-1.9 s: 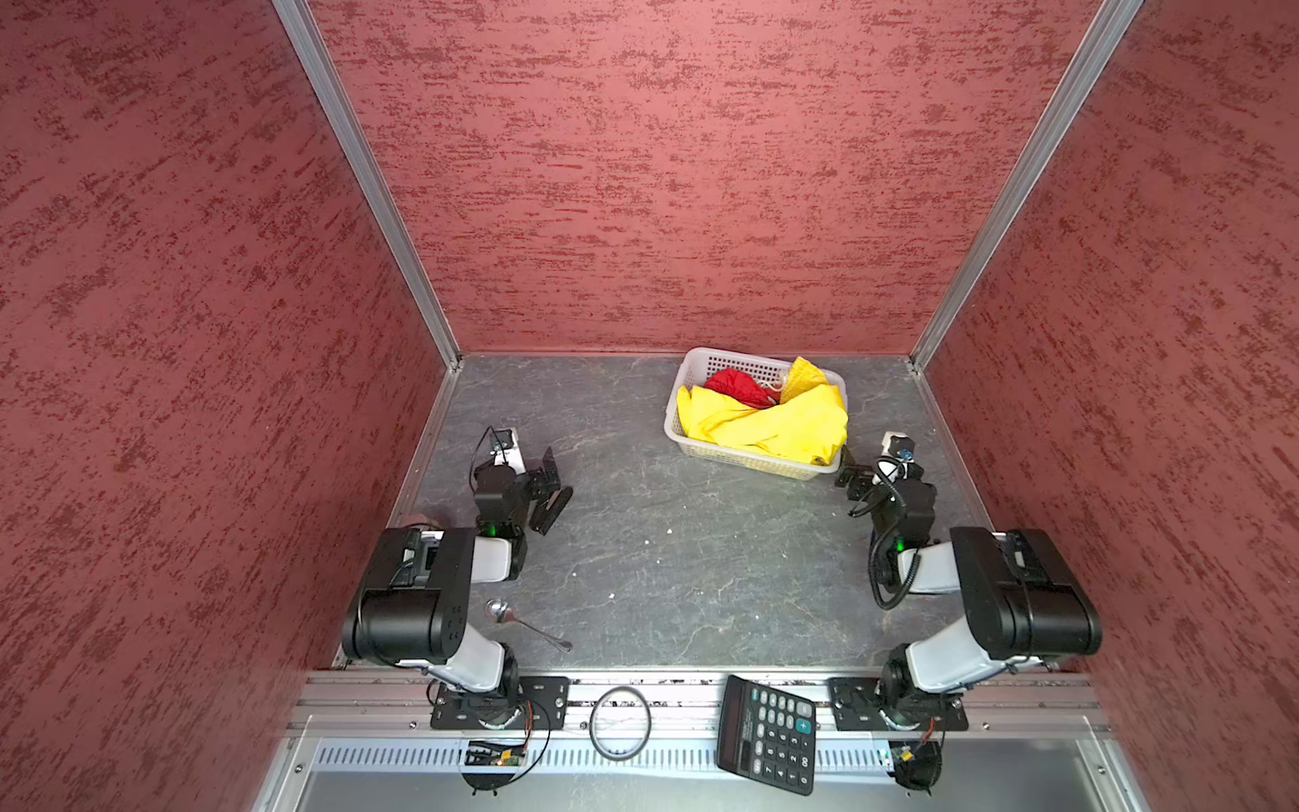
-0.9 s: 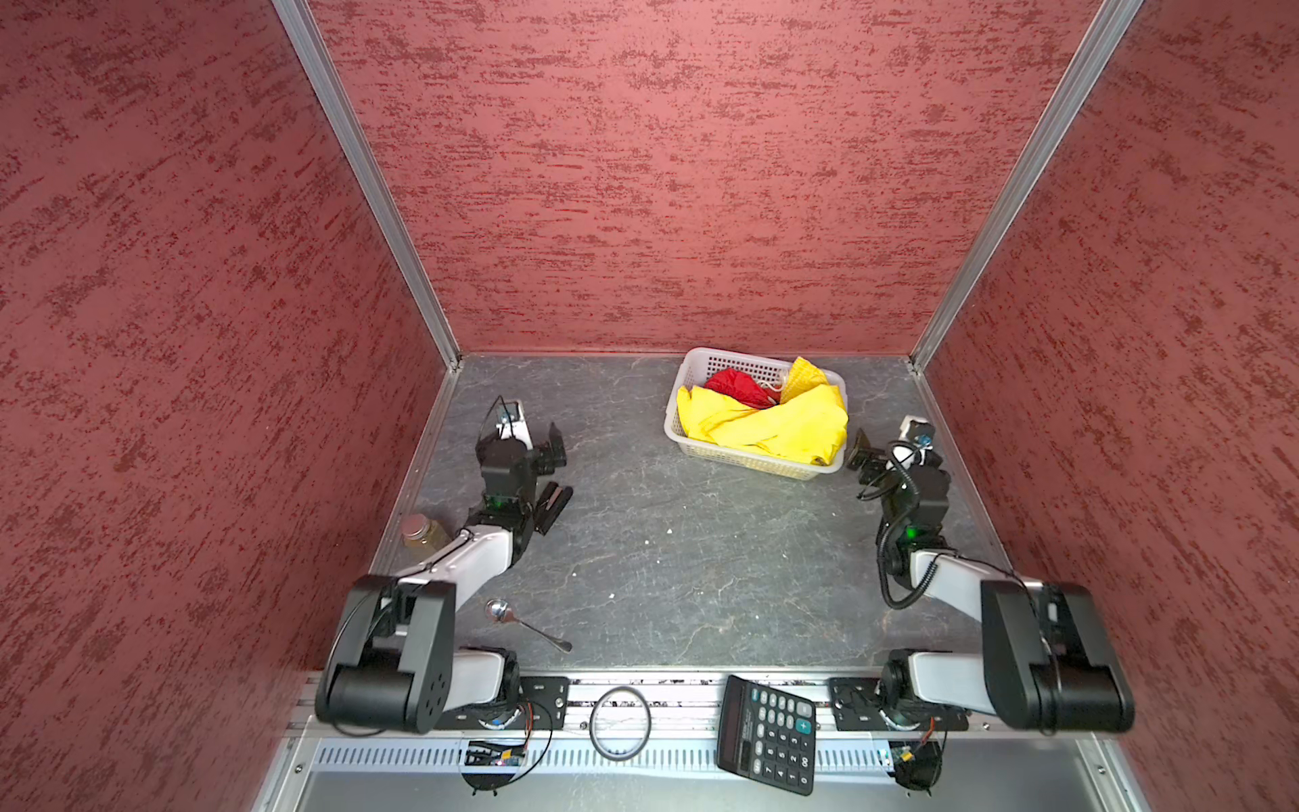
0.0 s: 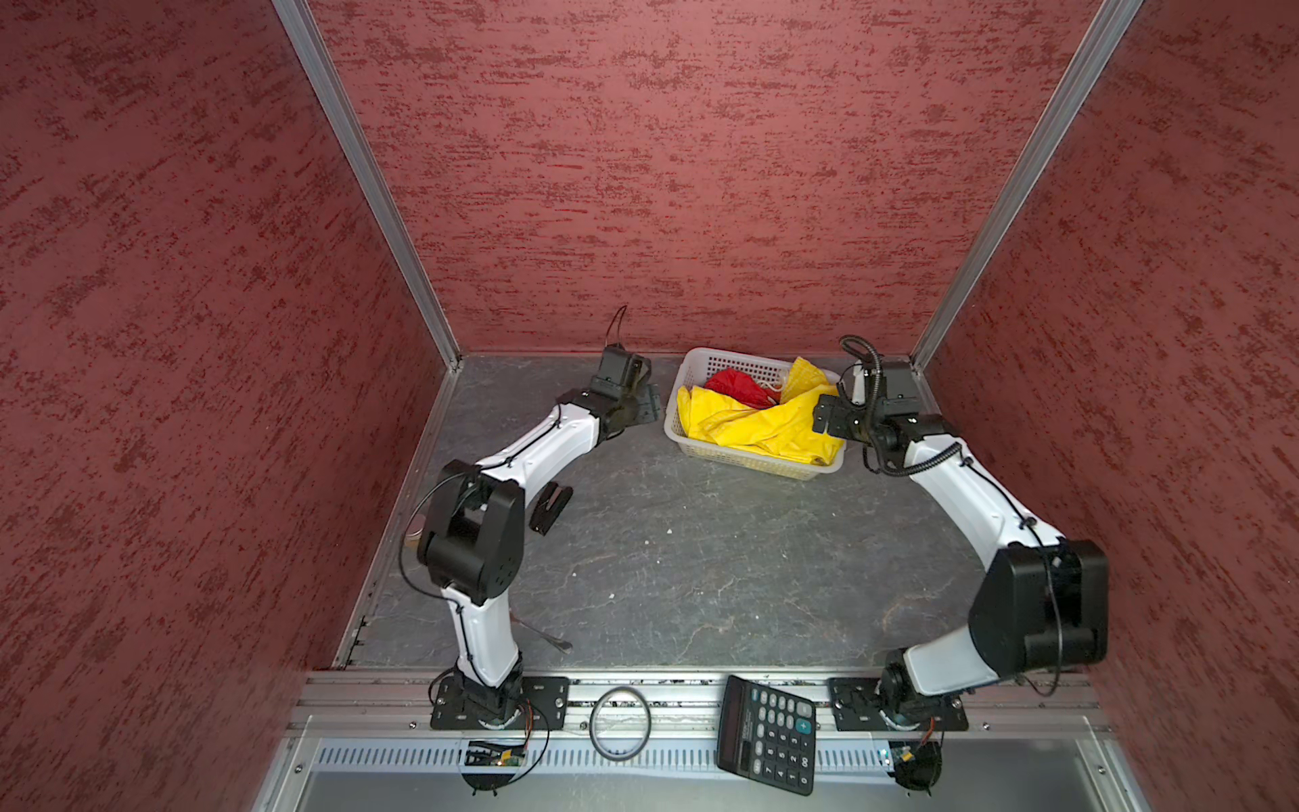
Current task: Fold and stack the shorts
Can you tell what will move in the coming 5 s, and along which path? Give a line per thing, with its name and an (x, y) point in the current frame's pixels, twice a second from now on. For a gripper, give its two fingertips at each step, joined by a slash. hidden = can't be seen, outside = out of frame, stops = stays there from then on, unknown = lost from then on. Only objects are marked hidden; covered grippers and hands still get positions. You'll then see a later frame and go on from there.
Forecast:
yellow shorts: (769, 418) (767, 414) (842, 338) (835, 382) (819, 408) (821, 388) (855, 350) (867, 398) (863, 430) (857, 424) (870, 387)
red shorts: (743, 390) (739, 386) (845, 408) (825, 427) (807, 442) (818, 439) (831, 423) (827, 446) (822, 463) (824, 463) (824, 444)
white plastic basket: (757, 412) (757, 412) (816, 407) (834, 406) stops
robot's left gripper: (620, 408)/(656, 400) (665, 417)/(681, 414) (732, 423)/(747, 422) (752, 429)/(768, 428) (747, 437)/(764, 436) (749, 440)/(766, 438) (767, 442)/(785, 440) stops
robot's right gripper: (817, 411)/(863, 420) (818, 392)/(820, 392) (886, 284)/(889, 285) (864, 324)/(882, 328) (835, 367)/(881, 379) (841, 406)/(841, 406) (926, 276)/(927, 276) (866, 363)/(882, 367) (850, 368)/(895, 381) (848, 413)/(854, 415) (897, 312)/(899, 313)

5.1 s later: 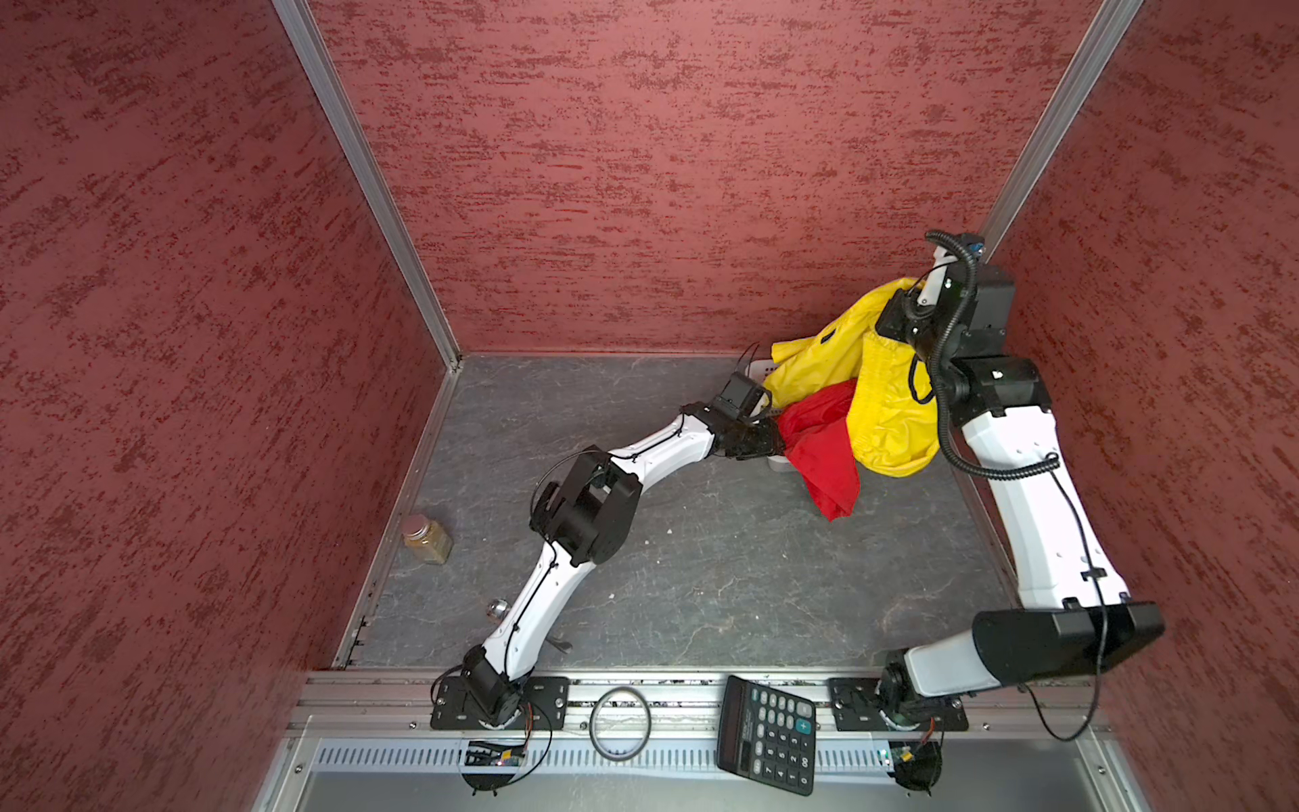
yellow shorts: (873, 380) (877, 280) (846, 361) (670, 400) (688, 415) (700, 431) (692, 436) (685, 435) (671, 404) (662, 412) (657, 447)
robot's left gripper: (767, 449)/(786, 446) (765, 420)/(790, 416) (675, 392)/(711, 386) (554, 398)/(598, 383) (627, 392)/(672, 383) (683, 411)/(709, 409) (705, 413)/(732, 401) (697, 384)/(709, 376) (694, 352)/(696, 352) (685, 345)/(687, 345) (707, 435)/(708, 436)
robot's right gripper: (900, 294)/(902, 295) (966, 181)/(968, 181) (914, 179)/(915, 179) (674, 298)/(676, 298) (692, 344)/(694, 343) (712, 360)/(713, 360) (694, 362)/(695, 362) (703, 358)/(704, 358) (701, 359)/(711, 373) (791, 334)/(820, 348) (750, 351)/(778, 361)

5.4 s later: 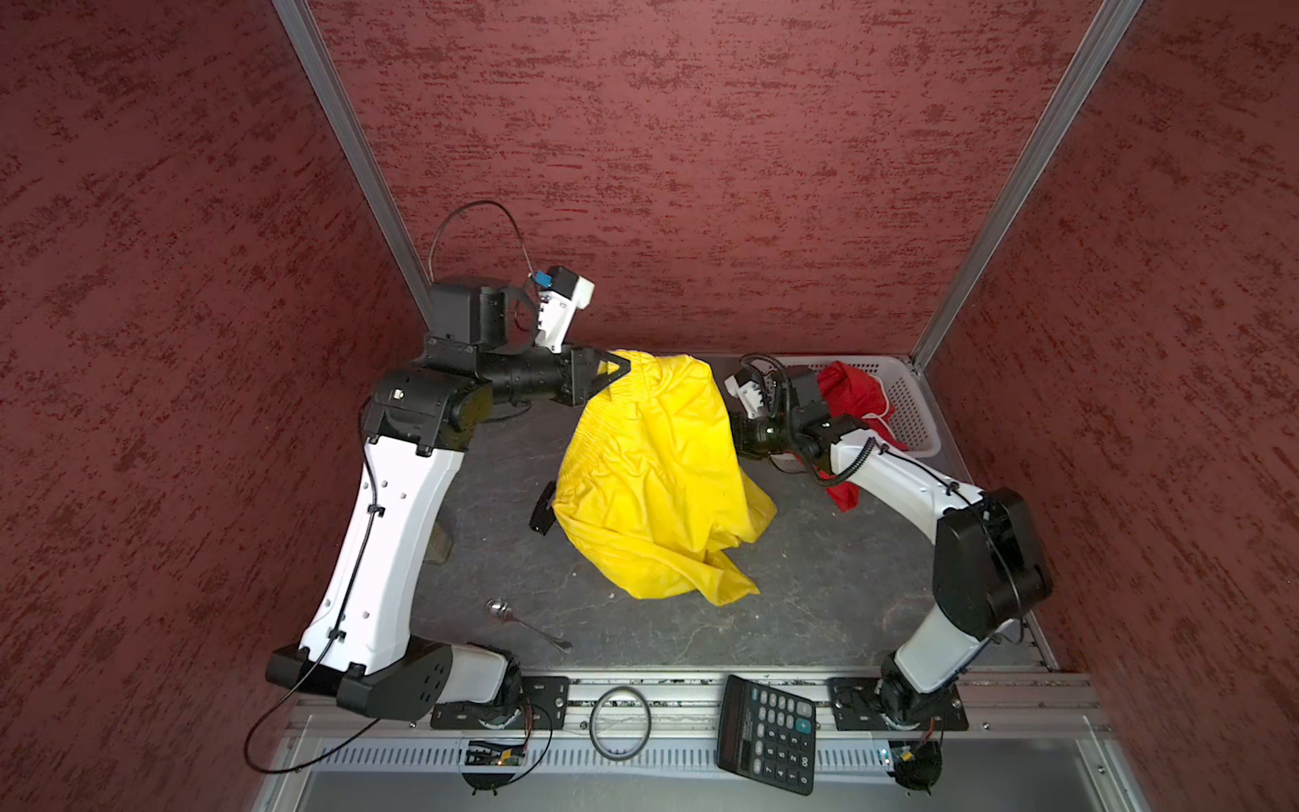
yellow shorts: (654, 477) (633, 388) (638, 400) (607, 426) (621, 414) (636, 418) (641, 418) (651, 378) (663, 350) (655, 373) (698, 358)
white plastic basket: (842, 408) (842, 408) (842, 408) (842, 408) (862, 400) stops
robot's left gripper: (626, 366)/(628, 366) (634, 284)/(635, 283) (608, 296)/(608, 296) (585, 299)/(585, 298) (595, 298)/(595, 298) (626, 302)/(626, 302) (628, 290)/(628, 290) (630, 237)/(630, 236) (650, 248)/(650, 248) (611, 238)/(611, 237) (594, 278)/(594, 277)
robot's right gripper: (691, 435)/(715, 442) (702, 462)/(717, 453) (748, 410)/(754, 410) (748, 448)/(752, 448) (745, 421)/(765, 421) (689, 415)/(703, 405) (671, 436)/(671, 436) (762, 316)/(773, 313) (710, 410)/(741, 388) (722, 344)/(722, 344) (772, 327)/(791, 322)

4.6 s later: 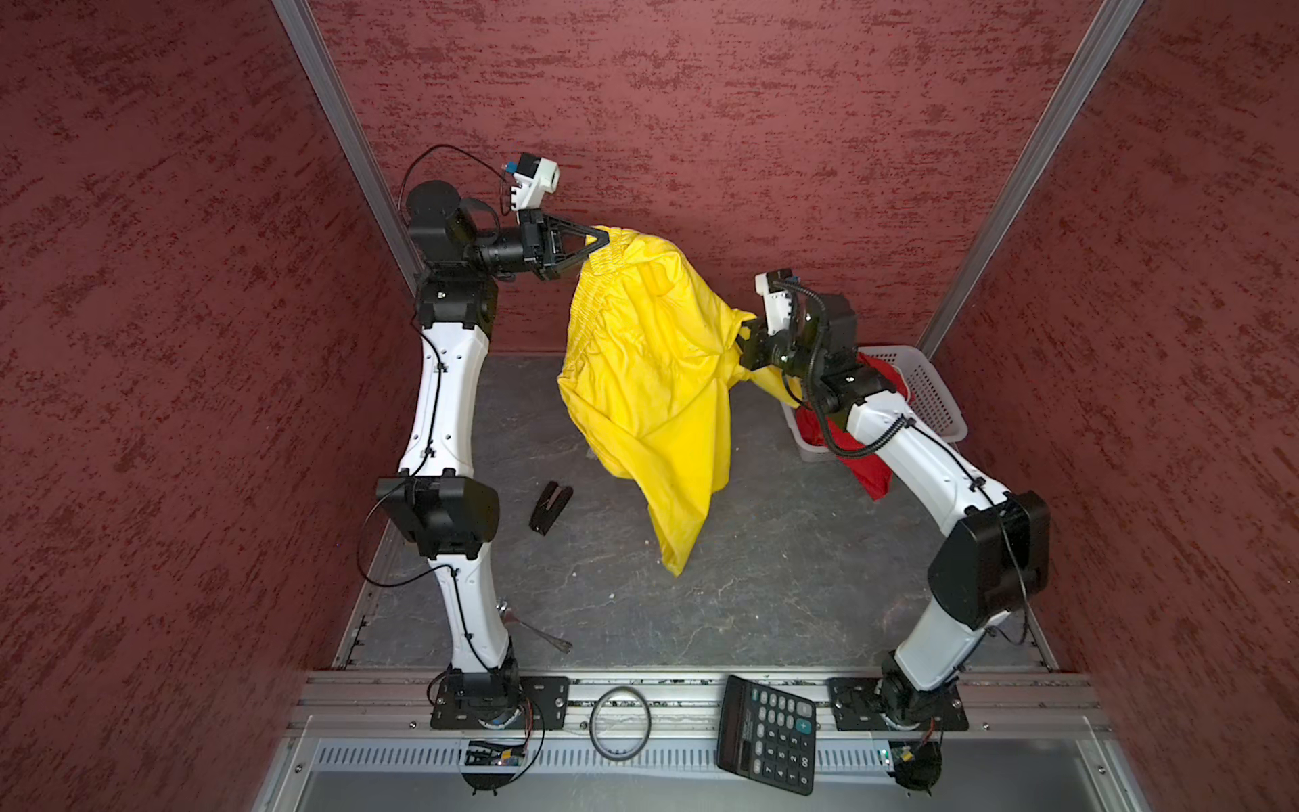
yellow shorts: (654, 376) (704, 355) (671, 428) (670, 432) (670, 432) (671, 432) (674, 433) (678, 439) (693, 462) stops
robot's left gripper: (607, 239)/(607, 239) (593, 297)/(593, 296) (592, 423)/(592, 422) (593, 421)/(593, 419) (592, 421)/(593, 420) (592, 421)/(592, 420) (590, 426)/(590, 424) (589, 445)/(590, 443) (590, 463)/(590, 462) (577, 479)/(583, 454) (594, 497)/(614, 474)
robot's right gripper: (731, 323)/(731, 323) (765, 356)/(787, 350) (751, 427)/(783, 422) (703, 434)/(735, 432) (701, 413)/(725, 414) (703, 416)/(703, 416) (738, 386)/(738, 386) (807, 454)/(807, 454) (850, 545)/(850, 545) (858, 538)/(858, 538) (855, 534)/(855, 534)

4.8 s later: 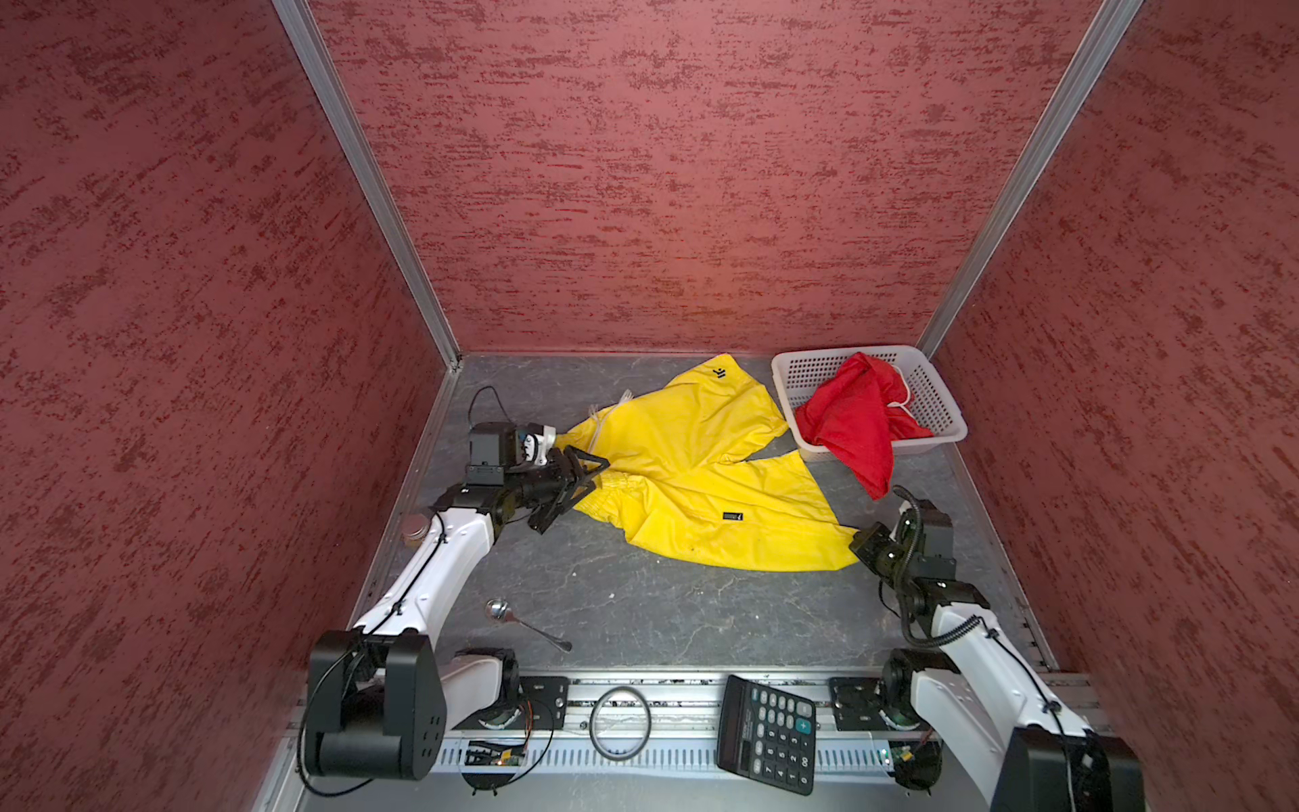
yellow shorts: (696, 471) (696, 471) (692, 477) (687, 486) (684, 498) (685, 514) stops
robot's left gripper: (595, 484)/(607, 464) (594, 503)/(616, 474) (623, 483)/(623, 482) (592, 507)/(593, 506) (571, 595)/(583, 574) (563, 571)/(567, 564) (598, 521)/(606, 515) (633, 512)/(641, 507) (639, 513)/(647, 507) (632, 539)/(640, 534) (646, 543)/(653, 538)
robot's right gripper: (855, 535)/(855, 535) (854, 533)/(854, 533) (854, 534)/(854, 534) (880, 497)/(880, 497) (866, 522)/(884, 540) (867, 492)/(879, 502) (799, 505)/(826, 511) (794, 469)/(824, 475) (788, 441)/(816, 445) (789, 486)/(815, 491) (800, 485)/(800, 485)

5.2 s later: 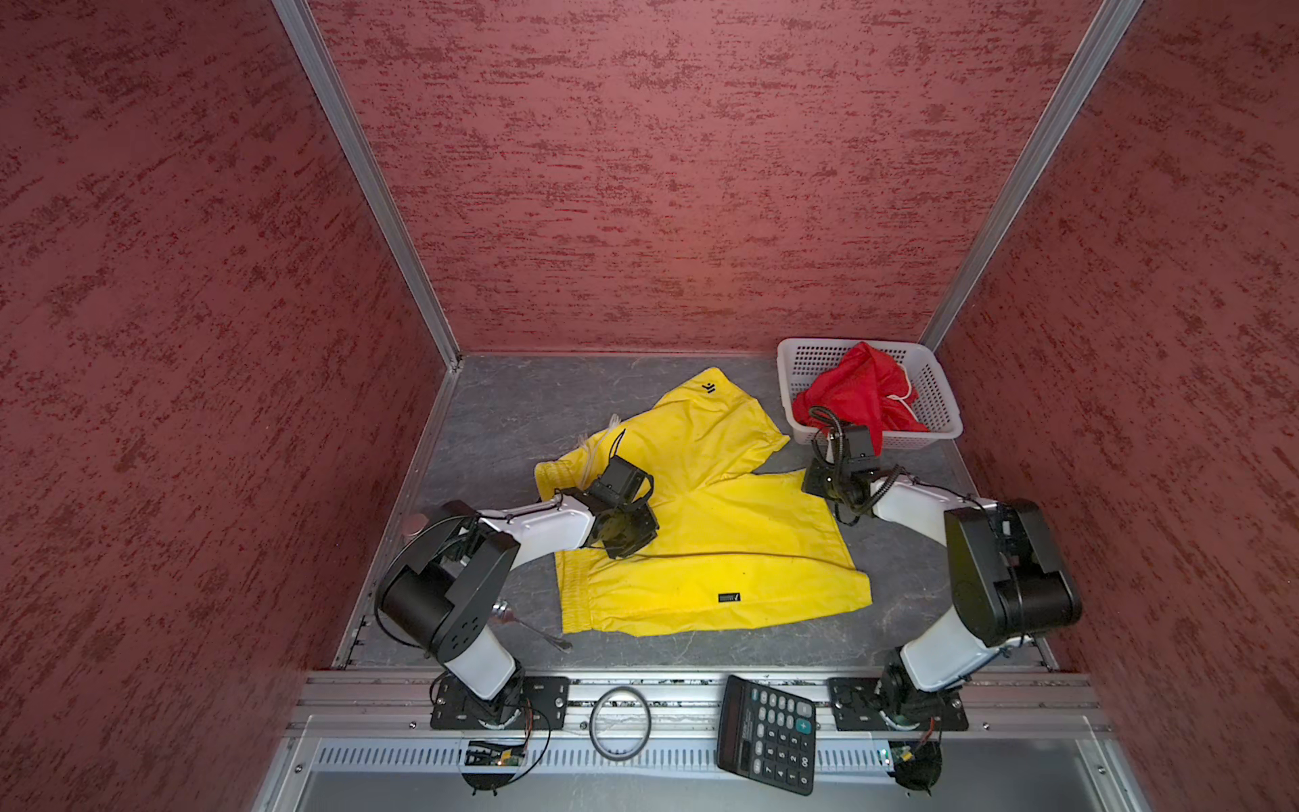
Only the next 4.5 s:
red shorts: (861, 396) (861, 392) (861, 392) (863, 394) (864, 393) (864, 392) (882, 399) stops
robot's left gripper: (649, 541)/(656, 536) (660, 536)/(666, 531) (658, 536)/(665, 532) (646, 503)/(655, 499) (654, 489)/(662, 485) (638, 491)/(645, 487) (628, 494)/(635, 490) (639, 478)/(657, 469) (589, 567)/(614, 555) (571, 628)/(603, 615)
robot's right gripper: (815, 477)/(815, 477) (831, 471)/(839, 474) (813, 449)/(835, 457) (764, 438)/(776, 440) (761, 428)/(775, 431) (760, 436)/(776, 439) (783, 453)/(799, 459) (778, 430)/(799, 437) (809, 520)/(850, 531) (817, 547)/(861, 564)

